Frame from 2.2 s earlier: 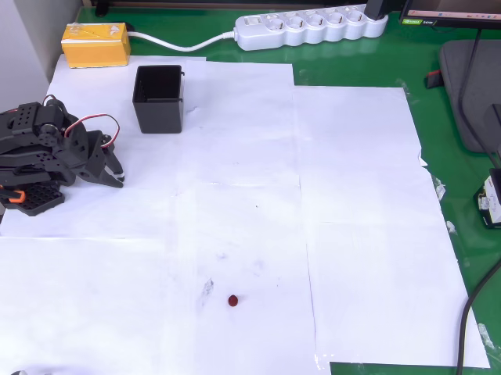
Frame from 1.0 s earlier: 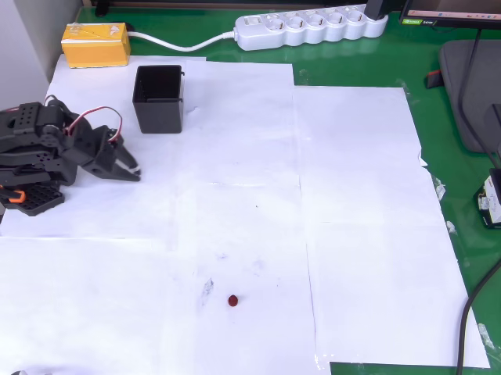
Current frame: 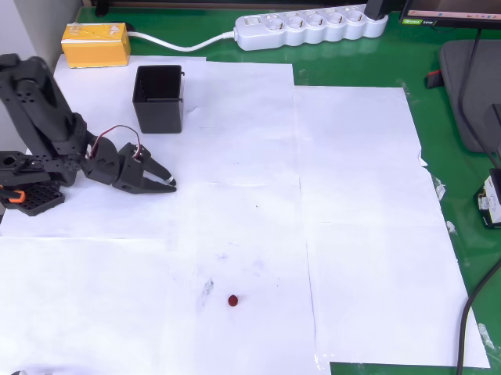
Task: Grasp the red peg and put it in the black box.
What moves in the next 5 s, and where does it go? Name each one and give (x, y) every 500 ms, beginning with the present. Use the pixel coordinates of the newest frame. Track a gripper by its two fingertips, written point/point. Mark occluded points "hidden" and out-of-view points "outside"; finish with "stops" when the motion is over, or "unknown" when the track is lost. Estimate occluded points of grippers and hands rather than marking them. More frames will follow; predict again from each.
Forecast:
black robot gripper: (175, 190)/(175, 184) (193, 194)/(194, 179) (201, 201)/(203, 170) (200, 221)/(207, 186) (192, 264)/(209, 228) (186, 301)/(211, 264) (194, 312)/(221, 274) (217, 320)/(241, 281) (229, 317)/(250, 279) (234, 309)/(253, 275) (239, 302)/(249, 285)

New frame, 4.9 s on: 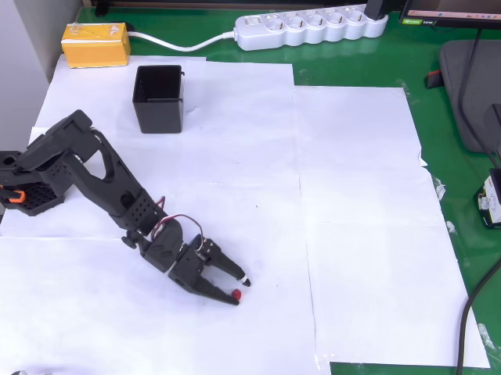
red peg: (236, 295) (238, 289) (231, 284) (213, 230) (186, 167) (159, 110) (153, 89) hidden hidden hidden hidden
black robot gripper: (238, 303)/(250, 285) (241, 298)/(246, 287) (233, 294)/(239, 282) (212, 238)/(219, 227) (183, 175)/(190, 165) (156, 119)/(162, 108) (149, 98)/(155, 88) (151, 94)/(157, 82) (152, 89)/(159, 74) (153, 99)/(155, 91) (132, 151)/(134, 145)

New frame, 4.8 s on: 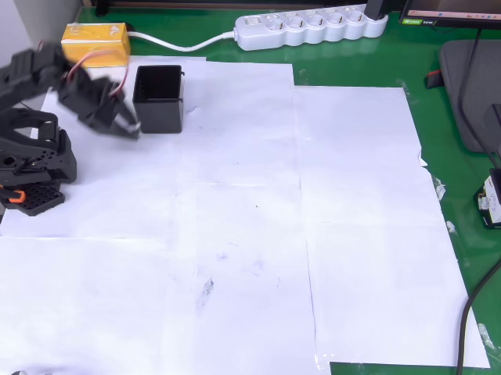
black robot gripper: (137, 138)/(139, 132) (125, 170)/(126, 163) (121, 182)/(122, 176) stops

